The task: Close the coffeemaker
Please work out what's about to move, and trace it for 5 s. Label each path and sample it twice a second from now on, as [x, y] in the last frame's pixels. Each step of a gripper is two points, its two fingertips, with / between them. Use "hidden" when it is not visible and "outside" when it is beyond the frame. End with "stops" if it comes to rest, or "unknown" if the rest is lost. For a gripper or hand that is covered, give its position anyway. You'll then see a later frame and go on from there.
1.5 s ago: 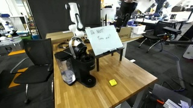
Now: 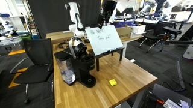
black coffeemaker lid with silver handle: [78, 48] [78, 48] [78, 48] [78, 48] [78, 48] [78, 48] [78, 48] [78, 48] [79, 49] [81, 52] [83, 55]
black robot gripper: [100, 29]/[106, 26] [91, 23]/[97, 21] [83, 23]/[90, 21] [78, 28]/[85, 27] [76, 32]/[84, 31] [76, 36]/[83, 35] [76, 37]/[81, 36] [77, 37]/[80, 36] [79, 39]/[80, 38] [85, 45]/[86, 44] [91, 50]/[92, 49]

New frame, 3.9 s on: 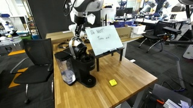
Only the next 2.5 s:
black coffeemaker lid with silver handle: [78, 48] [80, 51] [83, 54] [84, 56] stops
black robot gripper: [77, 37]/[78, 37] [83, 43]/[84, 42] [89, 49]/[90, 48] [95, 52]/[96, 52] [97, 48]/[98, 47] [99, 43]/[100, 42]

